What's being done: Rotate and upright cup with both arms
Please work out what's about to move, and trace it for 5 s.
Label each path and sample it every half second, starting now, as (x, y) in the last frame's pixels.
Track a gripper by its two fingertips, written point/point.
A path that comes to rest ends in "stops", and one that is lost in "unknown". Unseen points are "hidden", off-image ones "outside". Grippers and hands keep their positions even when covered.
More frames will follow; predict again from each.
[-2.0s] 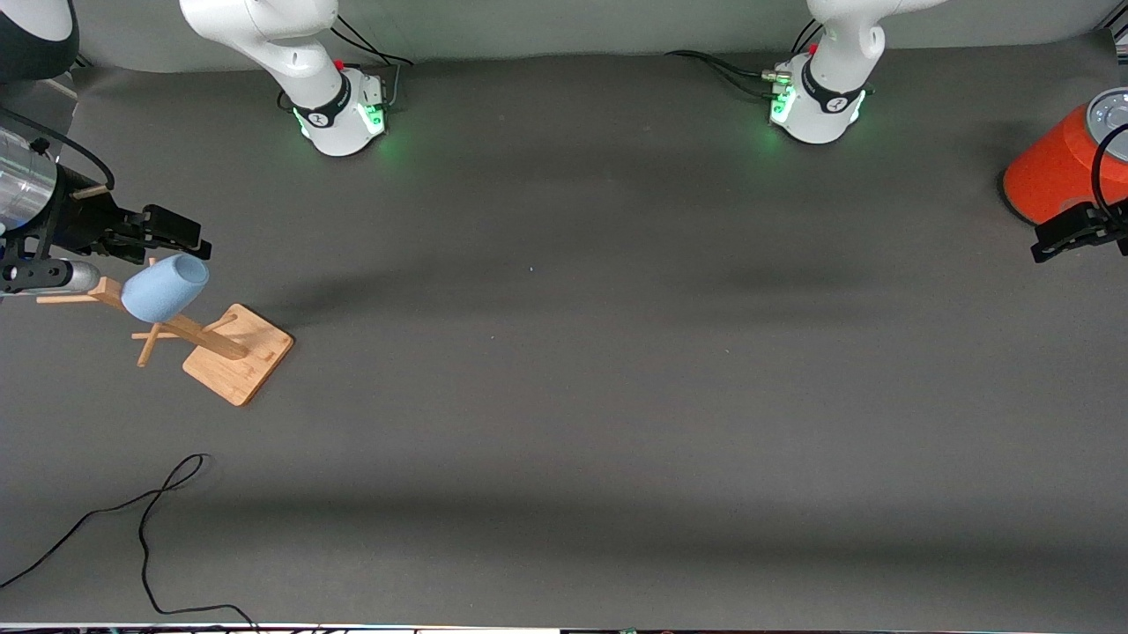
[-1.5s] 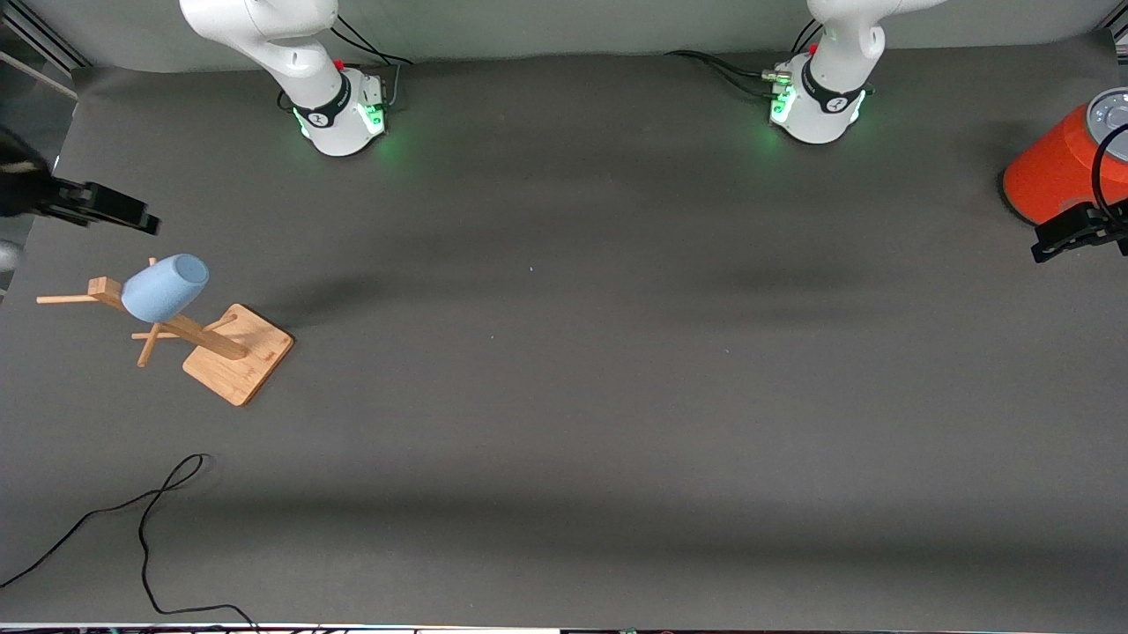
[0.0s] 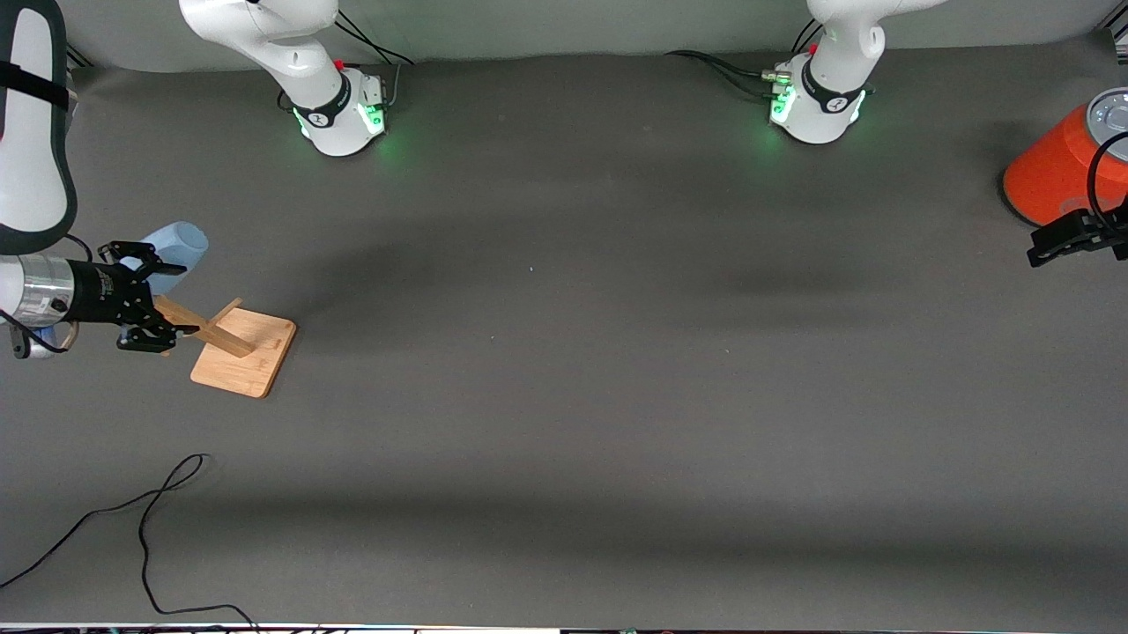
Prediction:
light blue cup: (169, 255) (171, 260) (172, 266) (173, 267) (175, 266) (176, 265) (206, 255) (276, 249) (364, 273) (454, 320) (548, 317)
robot's right gripper: (183, 273)/(194, 327) (169, 266)/(178, 324) (153, 233)/(181, 287) (159, 233)/(197, 279) (181, 234)/(211, 267) (179, 236)/(208, 268) (210, 223)/(239, 258) (280, 208)/(308, 245) (370, 239)/(398, 272) (459, 279)/(490, 304) (536, 292)/(571, 300)

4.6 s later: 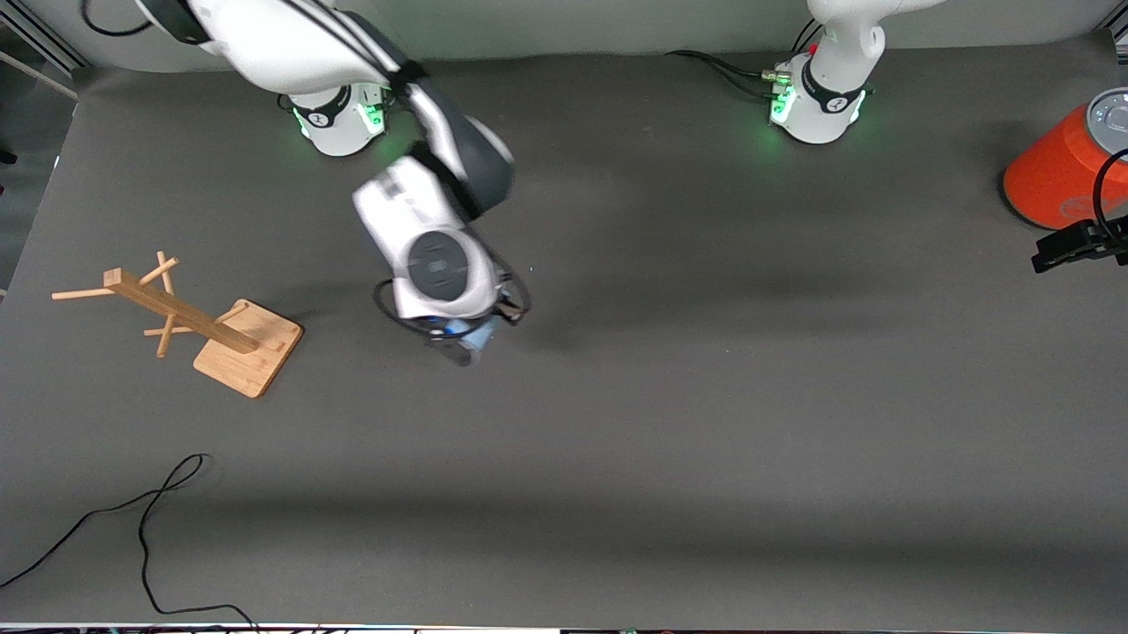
light blue cup: (469, 328) (561, 315) (598, 312) (603, 310) (603, 310) (613, 309) (624, 308) (635, 306) (623, 313) (601, 315) (575, 310)
robot's left gripper: (1039, 266)/(1117, 259) (1022, 279)/(1094, 273) (972, 292)/(1036, 289) (862, 325)/(913, 310) (743, 352)/(783, 324) (612, 350)/(649, 319) (623, 340)/(658, 310) (635, 328)/(661, 305) (643, 311)/(645, 309) (624, 315)/(627, 314) (584, 301)/(587, 300)
robot's right gripper: (471, 285)/(503, 308) (546, 292)/(581, 297) (579, 294)/(612, 294) (568, 307)/(615, 311) (489, 305)/(542, 320) (294, 318)/(349, 336) (163, 290)/(219, 305) (145, 245)/(205, 249) stops

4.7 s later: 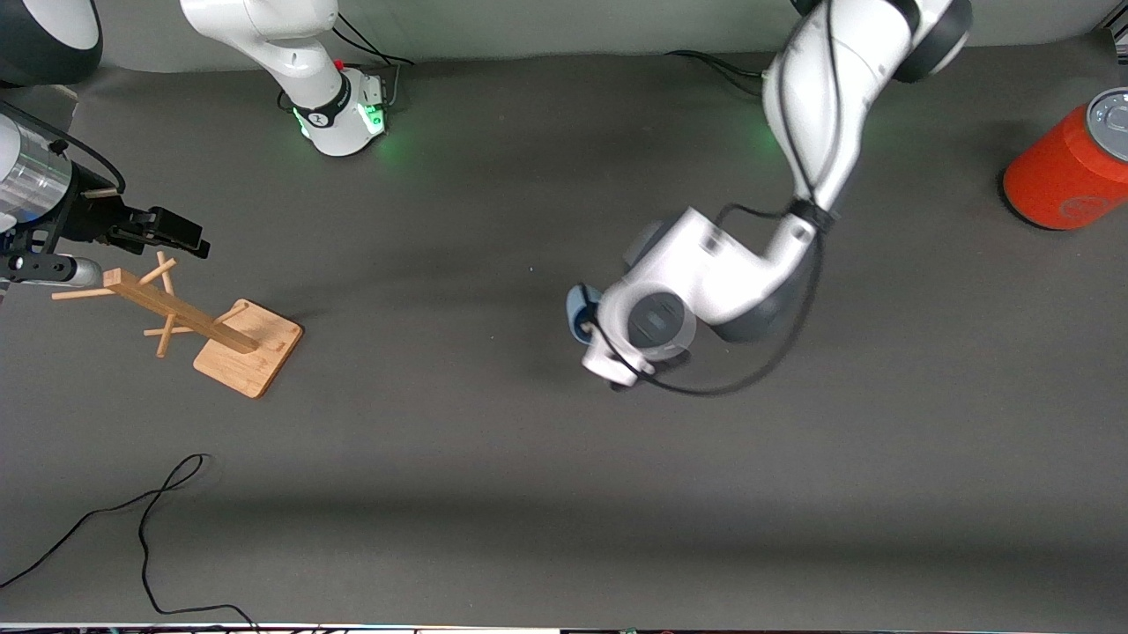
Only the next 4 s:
light blue cup: (590, 313) (561, 306) (557, 296) (565, 294) stops
robot's left gripper: (609, 312)/(611, 311) (573, 296)/(576, 295) (572, 283)/(575, 281) (580, 286)/(584, 284) (565, 297)/(600, 278) (560, 299)/(608, 276) (670, 352)/(736, 345) (883, 336)/(961, 339) (925, 275)/(997, 272)

